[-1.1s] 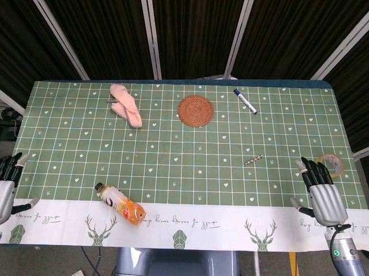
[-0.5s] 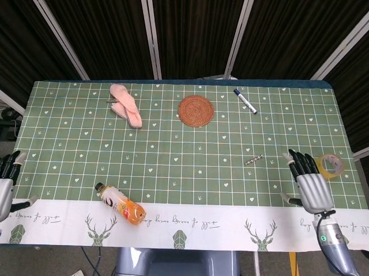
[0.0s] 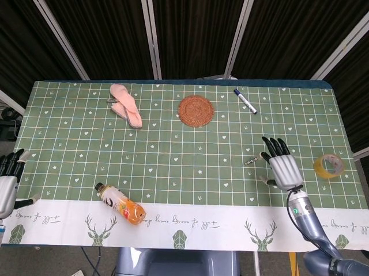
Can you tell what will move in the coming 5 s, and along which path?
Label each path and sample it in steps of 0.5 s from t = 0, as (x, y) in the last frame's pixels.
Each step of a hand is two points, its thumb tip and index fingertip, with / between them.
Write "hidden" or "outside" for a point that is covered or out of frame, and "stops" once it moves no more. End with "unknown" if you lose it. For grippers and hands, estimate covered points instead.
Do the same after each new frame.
small silver metal rod: (254, 160) (254, 160) (254, 160) (254, 160) (253, 159) (253, 158) (253, 158) (253, 158) (251, 155) (249, 151) (244, 150)
left robot hand: (40, 194)/(29, 151) (37, 192)/(26, 149) (36, 191)/(25, 148) (35, 189)/(23, 147) (35, 189)/(23, 147) (35, 189)/(22, 148) (36, 190)/(23, 147) stops
right robot hand: (260, 177)/(259, 157) (255, 169)/(254, 152) (250, 166)/(250, 150) (246, 164)/(247, 150) (245, 160)/(246, 149) (244, 159)/(245, 151) (245, 159)/(244, 153) (245, 159)/(245, 155) (244, 156)/(244, 153) (241, 151)/(241, 148) (237, 148)/(238, 145)

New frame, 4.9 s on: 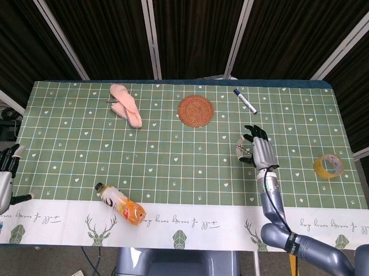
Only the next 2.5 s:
small silver metal rod: (244, 150) (240, 148) (236, 156) (232, 161) stops
right robot hand: (238, 149)/(238, 146) (237, 145)/(238, 142) (233, 153)/(233, 150) (229, 157)/(230, 155) stops

